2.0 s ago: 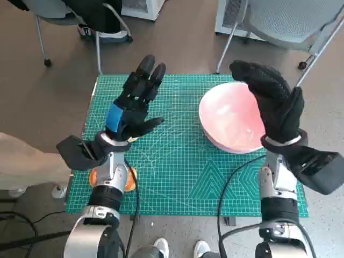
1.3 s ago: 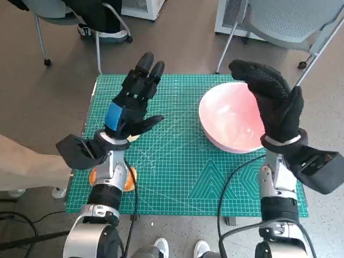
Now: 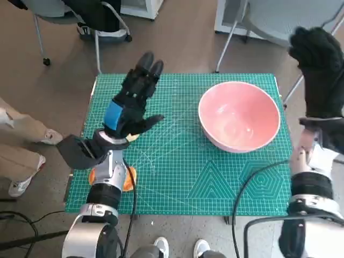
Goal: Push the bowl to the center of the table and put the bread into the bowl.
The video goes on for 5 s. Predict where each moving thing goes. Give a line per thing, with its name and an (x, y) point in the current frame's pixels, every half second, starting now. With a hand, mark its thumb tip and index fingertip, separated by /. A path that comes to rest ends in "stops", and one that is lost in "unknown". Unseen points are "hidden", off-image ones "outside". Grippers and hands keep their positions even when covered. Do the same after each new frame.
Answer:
pink bowl: (239, 118) (239, 118) (239, 118) (239, 118) (239, 118) (239, 118) (233, 119) (217, 120) (207, 121) (203, 122) (200, 122)
hand on the left: (163, 117)/(160, 62) (161, 118)/(159, 62) (159, 118)/(157, 61) (157, 118)/(155, 62) (155, 119)/(153, 63) (154, 118)/(152, 62) (153, 118)/(151, 62) (152, 119)/(149, 62) (151, 120)/(147, 63) (150, 121)/(146, 64) (148, 122)/(143, 65)
hand on the right: (343, 57)/(297, 31) (343, 60)/(311, 48) (334, 67)/(303, 63) (334, 77)/(304, 75) (335, 84)/(306, 82) (327, 89)/(299, 86) (309, 92)/(283, 90) (287, 94)/(263, 93) (277, 94)/(252, 93) (274, 93)/(250, 92) (284, 81)/(252, 77)

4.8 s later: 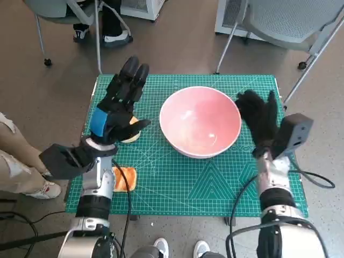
hand on the left: (149, 122)/(145, 65) (146, 122)/(140, 66) (136, 135)/(130, 72) (124, 152)/(120, 84) (110, 181)/(117, 120) (114, 198)/(127, 144) (113, 197)/(130, 146) (113, 196)/(131, 147) (114, 195)/(131, 150) (116, 193)/(131, 154) (116, 191)/(131, 158)
hand on the right: (272, 92)/(248, 92) (302, 63)/(259, 54) (289, 74)/(237, 59) (277, 82)/(219, 64) (275, 80)/(218, 64) (272, 81)/(217, 67) (277, 80)/(220, 65) (279, 80)/(222, 64) stops

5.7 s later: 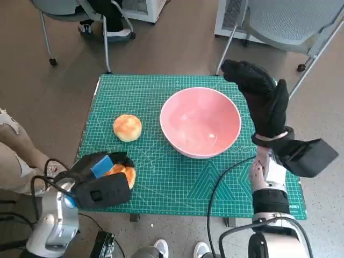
long ridged bread: (113, 177) (123, 144) (132, 111) (152, 89) (188, 86) (208, 93) (201, 118) (199, 130) (197, 127) (204, 122) (204, 122)
hand on the left: (117, 190)/(132, 164) (126, 158)/(143, 128) (135, 126)/(154, 91) (153, 105)/(175, 69) (188, 101)/(212, 70) (205, 102)/(232, 70) (196, 114)/(227, 72) (192, 114)/(222, 62) (176, 109)/(200, 53) (120, 116)/(131, 55) (119, 131)/(131, 70)
hand on the right: (282, 81)/(224, 64) (282, 81)/(223, 64) (282, 81)/(222, 64) (286, 81)/(226, 64) (296, 84)/(235, 64) (302, 85)/(241, 64) (303, 86)/(242, 64) (300, 86)/(240, 66) (294, 86)/(236, 66) (296, 86)/(236, 66) (290, 87)/(231, 69)

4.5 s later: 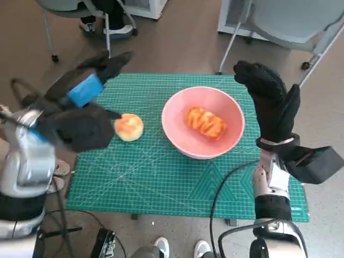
round bread bun: (127, 128) (127, 128) (127, 128) (127, 128) (127, 128) (127, 128) (127, 128) (127, 128) hidden hidden (130, 108)
hand on the left: (120, 116)/(131, 55) (119, 131)/(131, 70) (125, 134)/(139, 84) (130, 137)/(140, 94) (129, 138)/(136, 99) (130, 141)/(136, 105) (130, 144)/(137, 107) (131, 146)/(137, 109) (131, 137)/(137, 105) (130, 135)/(137, 111) (131, 119)/(141, 99)
hand on the right: (296, 86)/(236, 66) (290, 87)/(231, 69) (292, 84)/(233, 67) (296, 84)/(236, 67) (298, 84)/(237, 66) (299, 83)/(238, 66) (301, 84)/(240, 66) (303, 85)/(241, 67) (304, 88)/(242, 70) stops

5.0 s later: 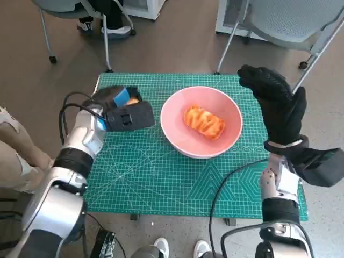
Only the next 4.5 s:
round bread bun: (130, 108) (149, 100) (168, 92) (189, 89) (207, 105) (202, 116) (196, 126) (193, 133) stops
hand on the left: (131, 119)/(141, 99) (148, 113)/(162, 90) (166, 107)/(183, 80) (185, 105)/(206, 76) (201, 116)/(222, 86) (185, 105)/(198, 64) (168, 93)/(174, 43) (154, 88)/(158, 32) (146, 94)/(154, 36) (138, 101)/(149, 40)
hand on the right: (302, 88)/(240, 70) (301, 88)/(239, 70) (300, 89)/(239, 70) (300, 89)/(238, 71) (302, 90)/(239, 71) (305, 88)/(241, 68) (307, 87)/(242, 66) (308, 83)/(241, 61) (306, 74)/(237, 53) (304, 65)/(233, 45)

